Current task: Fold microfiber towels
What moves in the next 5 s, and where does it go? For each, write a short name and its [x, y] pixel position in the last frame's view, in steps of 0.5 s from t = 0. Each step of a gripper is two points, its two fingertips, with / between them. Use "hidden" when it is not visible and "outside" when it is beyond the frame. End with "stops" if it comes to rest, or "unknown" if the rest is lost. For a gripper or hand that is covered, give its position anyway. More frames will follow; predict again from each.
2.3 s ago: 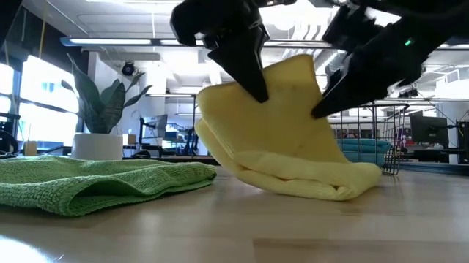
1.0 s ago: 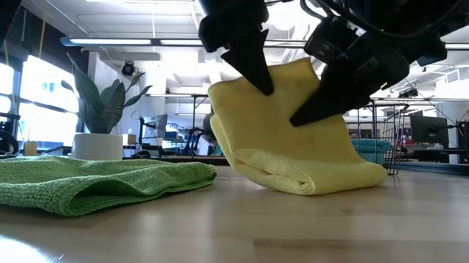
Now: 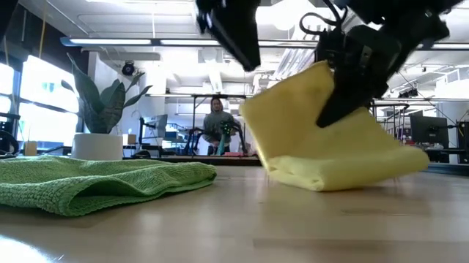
yellow microfiber towel: [322, 137] [349, 118] [352, 98] [353, 90] [341, 105] [334, 119] [337, 132] [338, 137] stops
robot's left gripper: [248, 74]/[254, 73] [231, 31]/[234, 29] [192, 23]/[194, 27] [197, 25]/[199, 30] [200, 23]/[201, 28] [201, 21]/[203, 27] [201, 21]/[202, 27] [201, 24]/[203, 29] [188, 32]/[187, 36] [178, 20]/[177, 24] [183, 17]/[182, 21]
robot's right gripper: [317, 128]/[317, 128] [340, 104]/[340, 104] [343, 85]/[343, 85] [344, 88]/[344, 88] [332, 110]/[332, 110] [328, 111]/[328, 111] [324, 112]/[320, 110] [335, 102]/[330, 100] [345, 107]/[341, 108] [340, 135]/[335, 132] [296, 114]/[297, 112]

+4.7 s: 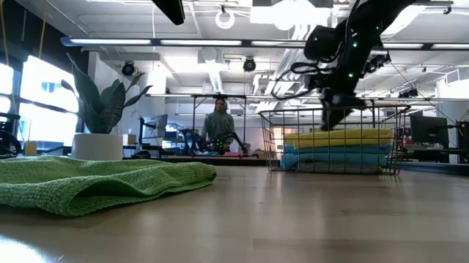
green microfiber towel: [89, 184] [89, 184] [89, 184] [89, 184] [89, 184] [89, 184] [89, 184] [89, 184] [113, 186] [153, 189] [246, 191]
robot's left gripper: [179, 19]/[178, 23] [183, 17]/[182, 21] [183, 17]/[183, 21] [183, 17]/[183, 21] [178, 20]/[177, 23] [128, 16]/[124, 13] outside outside outside outside outside
robot's right gripper: [329, 134]/[326, 131] [314, 114]/[313, 111] [339, 132]/[337, 131] [317, 141]/[317, 139] [306, 119]/[306, 118] [303, 47]/[301, 53] [277, 31]/[275, 40] [202, 95]/[207, 103] [151, 156]/[162, 160] [233, 203]/[237, 201] [385, 134]/[374, 130]

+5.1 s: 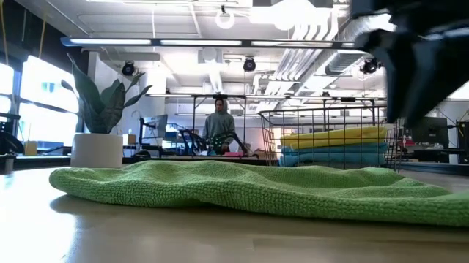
green microfiber towel: [267, 191] [267, 191] [267, 191] [267, 191] [264, 181] [262, 174] [263, 174] [264, 173] [264, 173] [267, 171] [272, 171]
robot's left gripper: outside outside [153, 6]/outside outside outside outside [211, 75]/[205, 85] [274, 159]/[274, 169] [277, 175]/[275, 191] [274, 189]/[276, 192] [285, 189]/[285, 189]
robot's right gripper: [399, 126]/[386, 122] [467, 185]/[435, 176] [311, 134]/[301, 135] [337, 170]/[318, 167] [259, 184]/[259, 183] [228, 148]/[234, 151] [348, 149]/[342, 150] [400, 151]/[392, 150] [404, 153]/[396, 151] [403, 152]/[395, 151] [360, 143]/[351, 141]

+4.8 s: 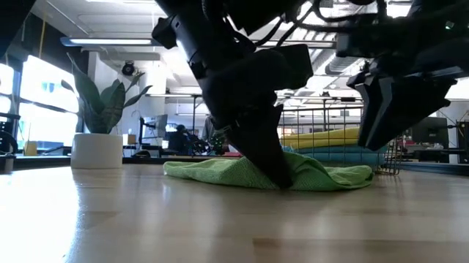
green microfiber towel: [271, 172] [274, 169] [292, 150] [291, 139] [288, 134] [262, 100] [253, 73] [248, 65] [267, 79] [285, 110] [269, 146]
robot's left gripper: [281, 190]/[282, 190] [293, 182]/[294, 182] [328, 136]/[329, 135] [320, 110]/[320, 110] [312, 113]/[313, 113] [289, 20]/[289, 19] outside outside outside [284, 62]/[284, 60] [238, 135]/[238, 135]
robot's right gripper: [370, 149]/[363, 146] [345, 125]/[331, 125] [348, 126]/[331, 130] [366, 171]/[356, 162] [378, 172]/[373, 169] [382, 113]/[382, 113] outside outside [338, 11]/[338, 11] [397, 77]/[397, 77] [357, 121]/[357, 121]

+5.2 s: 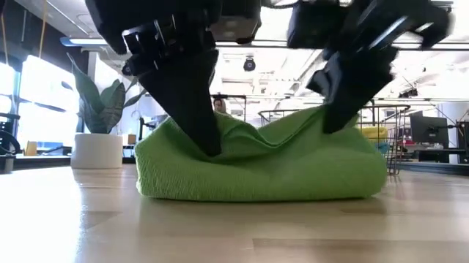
green microfiber towel: [262, 161] [249, 164] [245, 165] [237, 166] [232, 165] [234, 169] [240, 174] [241, 176] [238, 177] [237, 177] [241, 175]
robot's left gripper: [213, 153]/[213, 153] [215, 148]/[216, 148] [215, 148]/[215, 148] [210, 143]/[212, 145] [204, 141]/[206, 144] [204, 129]/[209, 140] [195, 140]/[189, 150] [190, 171]/[181, 183] [173, 162]/[142, 167] [154, 173]/[119, 195] [183, 174]/[160, 197]
robot's right gripper: [329, 134]/[329, 134] [305, 162]/[305, 162] [299, 160]/[295, 159] [310, 151]/[300, 151] [286, 157]/[281, 155] [294, 159]/[288, 160] [331, 157]/[318, 160] [332, 161]/[322, 157] [321, 180]/[308, 170] [306, 193]/[296, 180] [302, 192]/[293, 180]

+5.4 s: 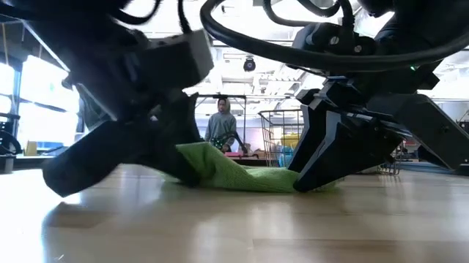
green microfiber towel: [243, 174] [253, 171] [271, 151] [271, 143] [274, 134] [287, 116] [308, 94] [330, 73] [336, 95] [335, 102] [333, 106]
robot's left gripper: [204, 165]/[196, 180] [207, 177]/[206, 178] [253, 136]/[252, 136] [235, 127]/[235, 127] [250, 103]/[250, 103] [267, 75]/[266, 75] [308, 29]/[308, 30] [313, 42]/[313, 42] [324, 74]/[324, 74] [311, 78]/[311, 78] [313, 90]/[313, 90]
robot's right gripper: [299, 190]/[290, 178] [260, 151]/[254, 144] [267, 156]/[257, 147] [321, 189]/[306, 173] [328, 170]/[325, 167] [341, 122]/[340, 122] [336, 70]/[336, 70] [345, 73]/[345, 73] [350, 81]/[350, 81] [348, 86]/[348, 86] [346, 88]/[346, 88]

